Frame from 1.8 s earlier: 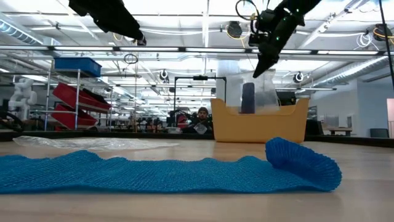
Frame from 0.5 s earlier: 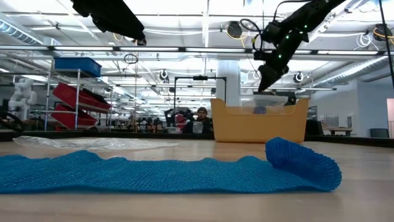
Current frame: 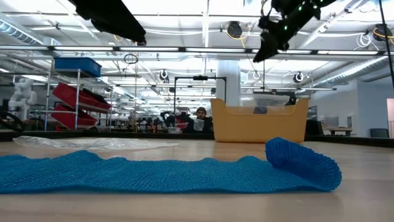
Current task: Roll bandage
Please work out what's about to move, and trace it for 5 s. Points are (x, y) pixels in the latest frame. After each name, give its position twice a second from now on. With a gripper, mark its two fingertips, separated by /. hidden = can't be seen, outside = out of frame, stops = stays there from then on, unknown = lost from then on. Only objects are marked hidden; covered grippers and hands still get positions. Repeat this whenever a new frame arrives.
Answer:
blue bandage: (142, 175) (142, 175) (142, 175) (142, 175) (142, 175) (142, 175) (142, 175) (142, 175) (142, 175) (142, 175) (132, 167)
robot's left gripper: (143, 40)/(144, 35) (143, 46)/(147, 41) (130, 50)/(132, 47) (92, 55)/(82, 44) (63, 58)/(46, 39) outside outside outside outside outside outside
robot's right gripper: (253, 61)/(256, 62) (247, 31)/(249, 35) (221, 21)/(220, 31) (183, 58)/(178, 69) (127, 88)/(124, 98) (143, 131)/(142, 132) (152, 139)/(151, 141) (155, 140)/(152, 142) (155, 140)/(153, 143) (156, 141)/(154, 144) (183, 122)/(178, 123)

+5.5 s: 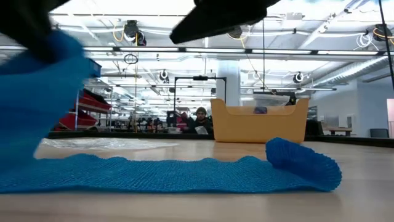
blue bandage: (111, 151) (123, 143) (128, 138) (128, 136) (130, 137) (147, 134) (179, 129) (250, 116) (244, 115) (240, 114) (241, 111)
robot's left gripper: (65, 58)/(59, 59) (144, 46)/(140, 48) (152, 46)/(148, 48) (158, 39)/(153, 41) (162, 36)/(158, 37) (151, 36)/(141, 35) outside outside outside outside outside
robot's right gripper: (177, 36)/(174, 40) (169, 19)/(170, 18) (164, 23)/(166, 21) (163, 25)/(164, 24) (165, 34)/(166, 34) (177, 39)/(177, 39) outside outside outside outside outside

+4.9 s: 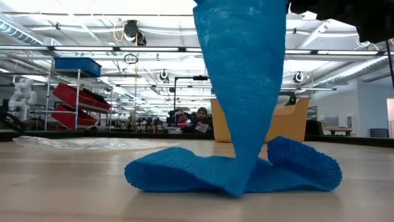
blue bandage: (240, 110) (245, 120) (247, 131) (248, 138) (250, 138) (248, 136) (247, 130) (246, 131) (246, 130) (240, 108) (238, 107)

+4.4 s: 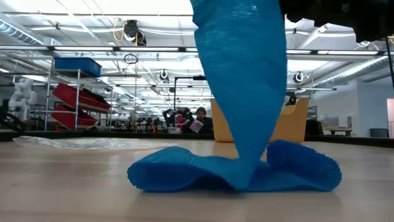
blue bandage: (240, 108) (238, 107) (236, 106) (232, 104) (236, 85) (225, 41) (219, 10) (220, 3) (222, 3) (226, 13) (235, 54)
robot's left gripper: outside outside outside (185, 15)/(185, 15) (184, 22)/(184, 22) (185, 21)/(185, 21) (188, 16)/(188, 16) (189, 14)/(189, 14) (191, 3)/(191, 2) outside outside
robot's right gripper: outside outside (260, 15)/(247, 34) (236, 3)/(236, 3) outside outside outside outside (221, 27)/(224, 41) (241, 13)/(239, 26) (260, 47)/(258, 59)

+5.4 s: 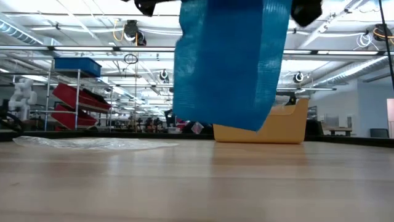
blue bandage: (229, 59) (236, 57) (243, 54) (249, 52) (247, 70) (246, 77) (263, 73) (280, 71) (268, 65) (246, 31) (246, 34)
robot's left gripper: outside outside (195, 7)/(195, 6) outside outside outside outside outside (187, 17)/(187, 17) (187, 6)/(187, 6) (181, 1)/(181, 1)
robot's right gripper: outside outside outside (292, 29)/(289, 32) outside/(259, 6) (224, 30)/(225, 39) (241, 18)/(241, 18) outside outside outside outside

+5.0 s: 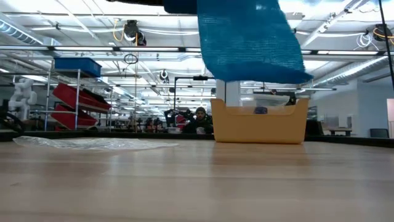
blue bandage: (246, 34) (233, 46) (252, 29) (265, 17) (254, 22) (231, 16) (216, 13) (223, 33) (235, 59) (241, 74) (244, 75)
robot's left gripper: (181, 1)/(181, 1) outside outside outside outside outside (182, 14)/(182, 14) outside outside outside outside
robot's right gripper: outside outside/(228, 22) (252, 43)/(250, 59) (290, 31)/(279, 42) outside/(288, 10) outside outside (247, 11)/(248, 13) (295, 6)/(279, 31) outside/(266, 30) (232, 33)/(232, 43)

